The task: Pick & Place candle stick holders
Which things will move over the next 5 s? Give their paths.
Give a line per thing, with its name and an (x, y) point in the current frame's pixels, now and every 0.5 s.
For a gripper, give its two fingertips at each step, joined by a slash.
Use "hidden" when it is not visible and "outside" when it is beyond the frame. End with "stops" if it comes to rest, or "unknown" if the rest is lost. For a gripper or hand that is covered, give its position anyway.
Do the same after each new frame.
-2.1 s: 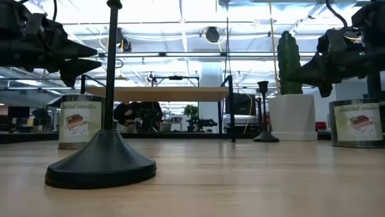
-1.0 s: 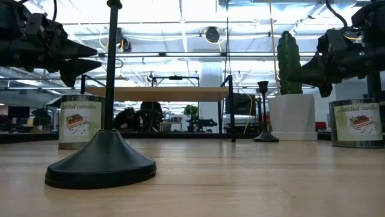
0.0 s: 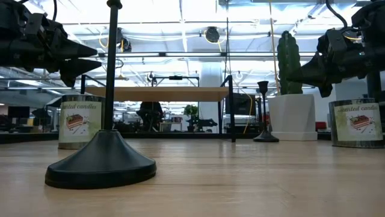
robot's left gripper: (101, 64)/(96, 54) (101, 64)/(96, 54) (101, 40)/(95, 23) (93, 17)/outside (98, 38)/(97, 20) (80, 53)/(89, 40) (61, 79)/(75, 71) (72, 87)/(85, 83) (70, 91)/(83, 87) (72, 94)/(85, 91) (72, 105)/(84, 103)

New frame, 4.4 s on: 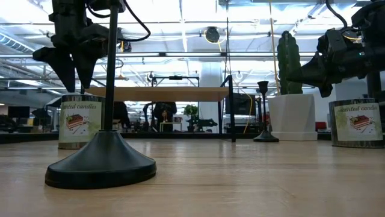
scented candle tin: (82, 122) (82, 122) (82, 122) (83, 122) (86, 122) (76, 114) (74, 90) (105, 42) (127, 32) (151, 37) (168, 44)
robot's left gripper: (71, 93)/(84, 89) (71, 104)/(83, 102) (70, 111)/(81, 110) (73, 110)/(78, 110) (77, 110)/(77, 110) (66, 106)/(67, 106) (63, 84)/(63, 84) (92, 42)/(92, 42) (114, 31)/(114, 31) (143, 35)/(143, 35) (158, 44)/(158, 44)
robot's right gripper: (287, 94)/(287, 94) (287, 94)/(287, 94) (287, 94)/(287, 94) (287, 94)/(287, 94) (287, 94)/(287, 94) (287, 94)/(287, 94) (287, 94)/(287, 94) (287, 94)/(287, 94) (287, 94)/(287, 94) (287, 92)/(287, 92) (287, 56)/(287, 57)

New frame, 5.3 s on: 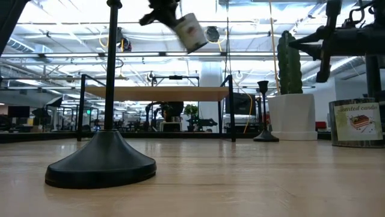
scented candle tin: (189, 33) (172, 46) (149, 58) (143, 63) (138, 68) (132, 72) (130, 74) (128, 76) stops
robot's left gripper: (180, 32)/(180, 32) (158, 44)/(158, 44) (140, 53)/(140, 53) (134, 55)/(134, 55) (130, 59)/(130, 59) (123, 68)/(123, 68) (118, 71)/(118, 71) (117, 72)/(117, 72) (117, 72)/(118, 72) (118, 72)/(118, 72) (114, 77)/(115, 77)

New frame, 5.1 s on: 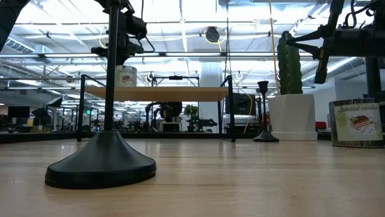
scented candle tin: (126, 79) (125, 78) (123, 72) (140, 79) (149, 79) stops
robot's left gripper: (115, 77)/(116, 77) (113, 77)/(116, 77) (112, 68)/(117, 67) (117, 67)/(122, 66) (117, 67)/(122, 66) (120, 66)/(125, 65) (135, 63)/(139, 61) (139, 62)/(143, 61) (136, 66)/(143, 64) (137, 77)/(145, 76) (136, 77)/(144, 76)

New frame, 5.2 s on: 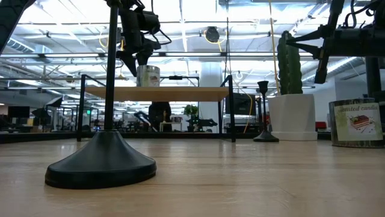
scented candle tin: (149, 79) (145, 78) (141, 74) (130, 72) (126, 73) (125, 76) stops
robot's left gripper: (136, 77)/(143, 76) (138, 77)/(140, 76) (133, 70)/(133, 70) (120, 68)/(120, 68) (120, 73)/(121, 73) (117, 73)/(118, 73) (117, 73)/(119, 73) (115, 66)/(118, 66) (104, 35)/(107, 34) outside outside

